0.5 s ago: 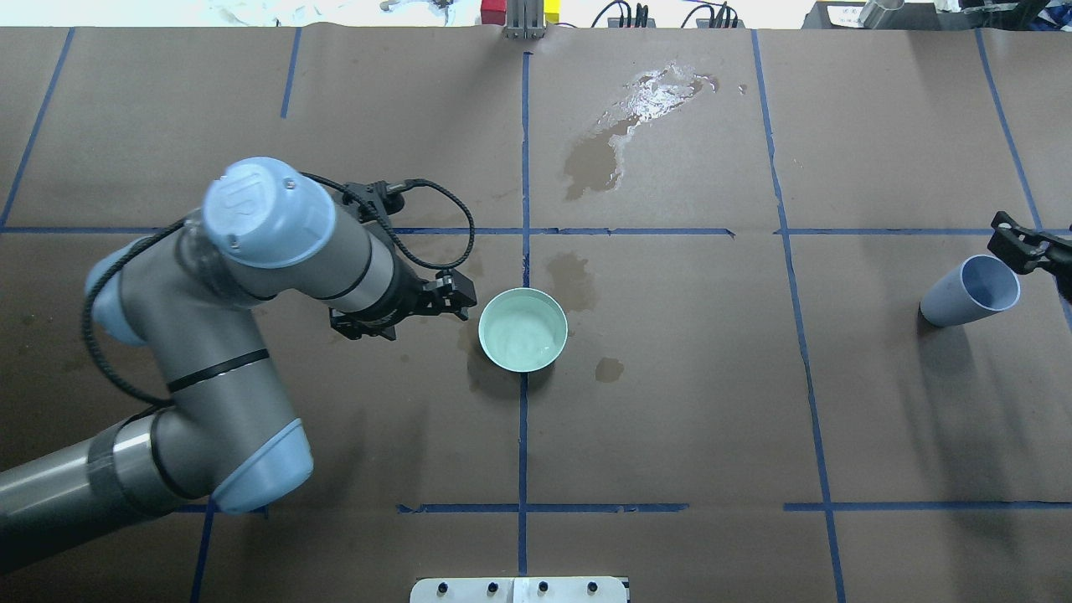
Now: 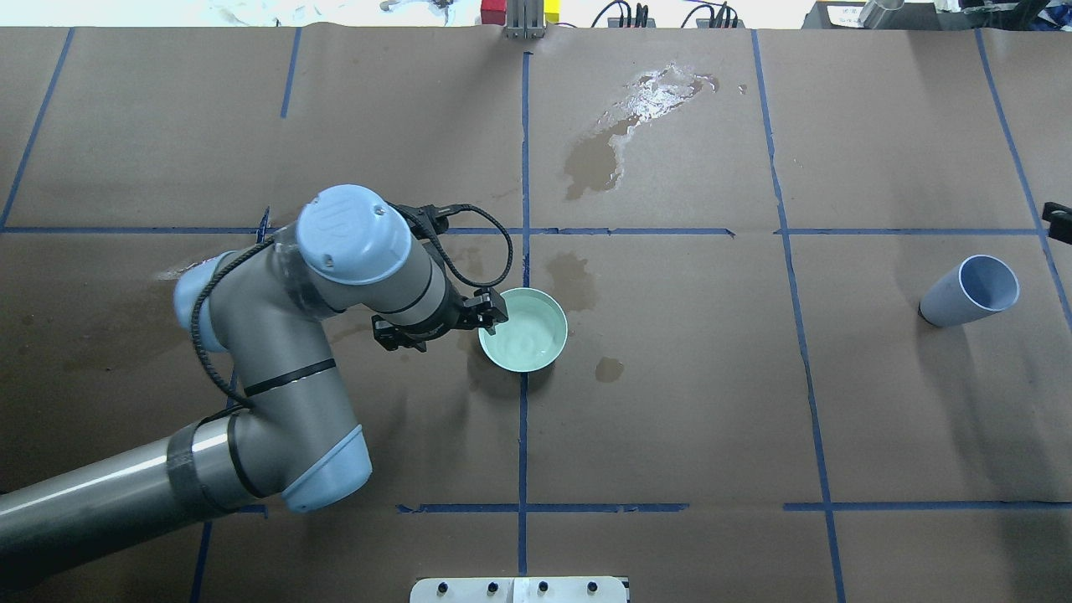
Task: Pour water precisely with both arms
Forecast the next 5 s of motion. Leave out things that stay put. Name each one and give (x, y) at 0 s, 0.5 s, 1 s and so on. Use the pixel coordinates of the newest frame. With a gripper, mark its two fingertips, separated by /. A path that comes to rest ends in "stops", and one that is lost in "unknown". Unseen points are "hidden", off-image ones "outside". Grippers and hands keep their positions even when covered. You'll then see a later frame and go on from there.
pale green bowl: (523, 330) (523, 330) (523, 330) (523, 330) (523, 330) (525, 331) (506, 327) (437, 324) (368, 321) (290, 318) (193, 318)
robot's left gripper: (426, 343)/(487, 328) (445, 349)/(492, 338) (463, 349)/(493, 342) (470, 348)/(490, 344) (475, 348)/(489, 345) (487, 344)/(489, 343) (475, 341)/(476, 341) (430, 337)/(432, 337) (353, 327)/(354, 327) (257, 322)/(258, 322) (160, 318)/(161, 318)
robot's right gripper: (1048, 211)/outside outside outside outside outside outside outside outside outside outside outside

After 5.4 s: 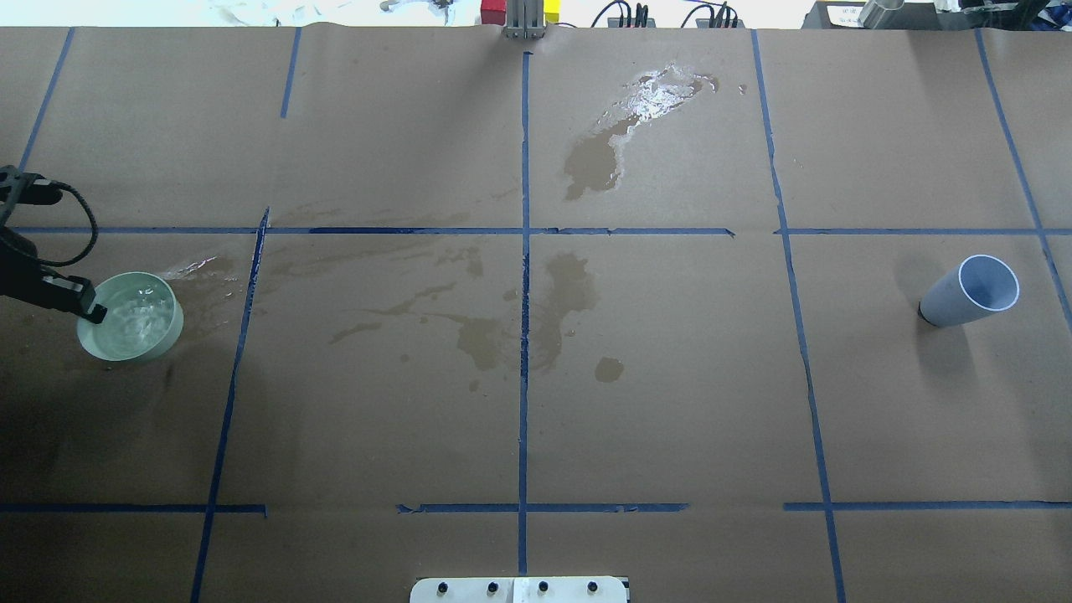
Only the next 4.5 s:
pale green bowl: (131, 317) (101, 323) (91, 331) stops
robot's left gripper: (103, 316)/(105, 317) (72, 322)/(73, 322) (58, 330)/(60, 330) (38, 319)/(58, 321) outside/(37, 267) outside outside outside outside outside

